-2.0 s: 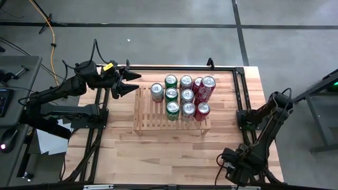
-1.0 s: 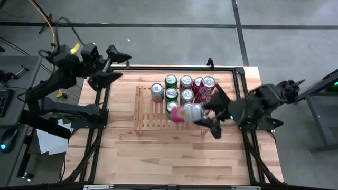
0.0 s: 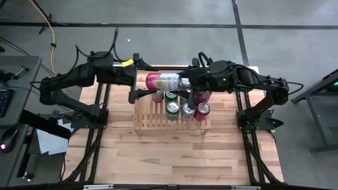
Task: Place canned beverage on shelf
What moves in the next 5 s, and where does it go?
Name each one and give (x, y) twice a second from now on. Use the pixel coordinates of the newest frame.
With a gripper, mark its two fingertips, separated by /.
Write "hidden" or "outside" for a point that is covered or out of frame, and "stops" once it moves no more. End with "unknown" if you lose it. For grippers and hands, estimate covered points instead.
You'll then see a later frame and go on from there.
pink and white beverage can: (164, 82) (163, 82) (160, 78) (146, 61) (149, 52) (159, 54) (163, 57) (166, 60) (166, 66) (166, 71) (165, 76)
robot's left gripper: (158, 70)/(156, 90) (164, 73)/(162, 92) (162, 75)/(162, 89) (138, 51)/(142, 65) (146, 46)/(152, 56) (163, 56)/(169, 68) (159, 55)/(167, 67) (158, 58)/(166, 73) (150, 65)/(150, 79) (165, 73)/(163, 88) (171, 73)/(168, 88)
robot's right gripper: (171, 90)/(172, 77) (171, 91)/(172, 78) (170, 90)/(172, 78) (169, 79)/(174, 63) (165, 53)/(170, 46) (160, 54)/(164, 46) (160, 55)/(163, 47) (167, 47)/(170, 39) (164, 65)/(166, 52) (159, 72)/(160, 60) (159, 77)/(160, 65)

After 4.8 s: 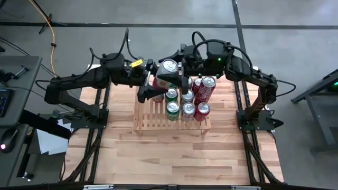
pink and white beverage can: (165, 74) (165, 79) (164, 81) (152, 75) (139, 89) (151, 105) (156, 108) stops
robot's left gripper: (171, 75)/(168, 90) (172, 75)/(169, 89) (172, 77)/(170, 87) (160, 70)/(161, 80) (147, 82)/(146, 91) (155, 98)/(157, 109) (159, 102)/(163, 112) (159, 101)/(163, 111) (159, 98)/(164, 110) (147, 87)/(151, 101) (142, 111)/(142, 111)
robot's right gripper: (159, 75)/(159, 62) (158, 78)/(159, 67) (157, 81)/(157, 69) (166, 75)/(166, 58) (178, 70)/(180, 53) stops

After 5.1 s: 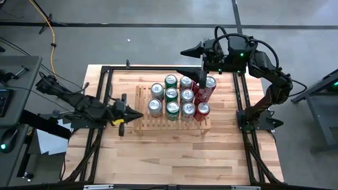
robot's left gripper: (143, 114)/(143, 114) (148, 115)/(148, 115) (152, 118)/(152, 118) (155, 116)/(155, 116) (155, 112)/(155, 112) (153, 109)/(153, 109) (136, 91)/(136, 91) (132, 86)/(132, 86) (131, 82)/(131, 82) stops
robot's right gripper: (177, 70)/(180, 54) (177, 70)/(180, 54) (177, 70)/(180, 55) (177, 70)/(180, 55) (177, 70)/(180, 55) (177, 70)/(180, 55) (191, 69)/(193, 56) (232, 67)/(232, 66) (230, 86)/(230, 86) (222, 99)/(222, 99) (217, 105)/(217, 105)

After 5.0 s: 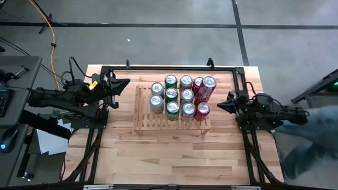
robot's left gripper: (130, 80)/(130, 80) (127, 78)/(127, 78) (128, 79)/(128, 79) (126, 85)/(126, 85) (120, 94)/(120, 94) (129, 103)/(129, 103) (134, 107)/(134, 107) stops
robot's right gripper: (217, 105)/(217, 105) (213, 108)/(213, 108) stops

